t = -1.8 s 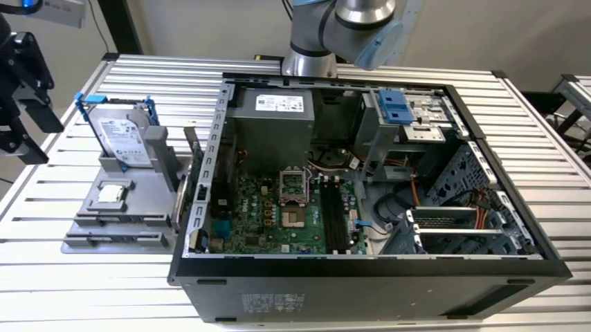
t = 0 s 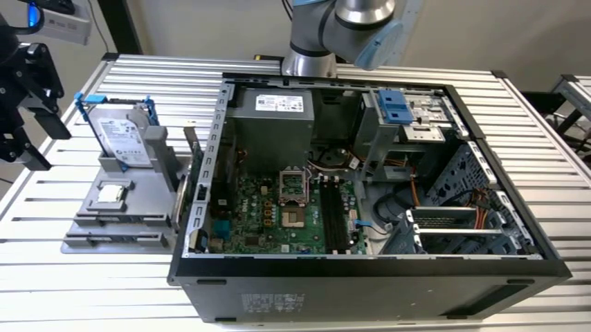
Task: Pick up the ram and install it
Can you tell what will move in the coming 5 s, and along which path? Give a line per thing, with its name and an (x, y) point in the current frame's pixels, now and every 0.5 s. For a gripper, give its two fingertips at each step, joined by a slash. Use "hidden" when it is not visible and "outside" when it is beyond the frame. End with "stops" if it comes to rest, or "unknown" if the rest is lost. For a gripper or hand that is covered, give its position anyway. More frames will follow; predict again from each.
gripper: (65, 118)/(28, 175) (64, 119)/(28, 175) (62, 120)/(32, 176) (62, 121)/(33, 176) (66, 122)/(38, 178) (71, 126)/(44, 182) (73, 127)/(46, 183) (73, 127)/(47, 183) (75, 130)/(49, 186) (77, 133)/(52, 189) (79, 137)/(55, 192)

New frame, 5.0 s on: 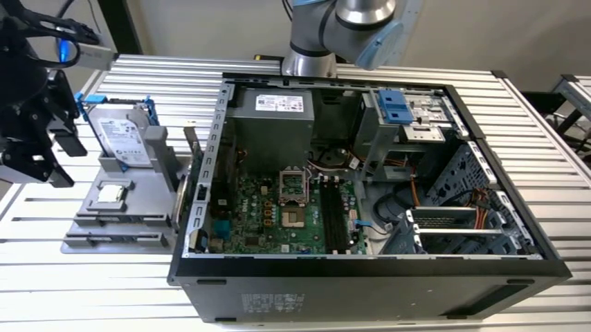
gripper: (79, 137)/(55, 192) (80, 139)/(56, 194) (83, 143)/(60, 198) (86, 148)/(62, 203) (89, 152)/(64, 207) (91, 156)/(67, 210) (93, 159)/(69, 213) (95, 161)/(71, 215) stops

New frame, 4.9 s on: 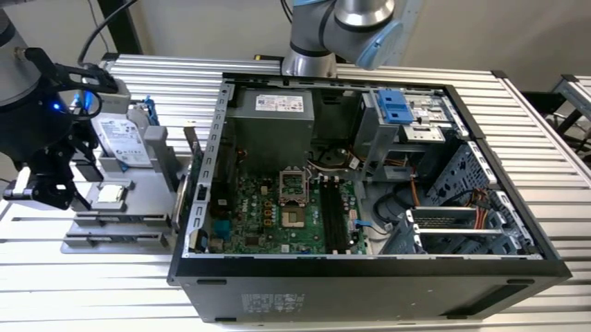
gripper: (96, 164)/(73, 217) (97, 165)/(74, 218) (98, 166)/(75, 220) (100, 169)/(77, 222) (102, 172)/(79, 225) (104, 176)/(82, 229) (105, 178)/(83, 231) (106, 179)/(84, 231) (107, 181)/(85, 233) (107, 183)/(86, 235) (108, 186)/(87, 238)

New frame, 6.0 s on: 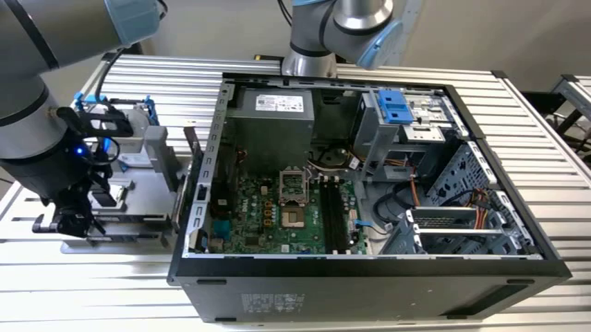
gripper: (109, 190)/(89, 242) (110, 194)/(89, 246) (111, 195)/(90, 247) (111, 196)/(90, 249) (112, 197)/(90, 249) (112, 197)/(90, 249) (112, 198)/(91, 250) (113, 201)/(93, 253) stops

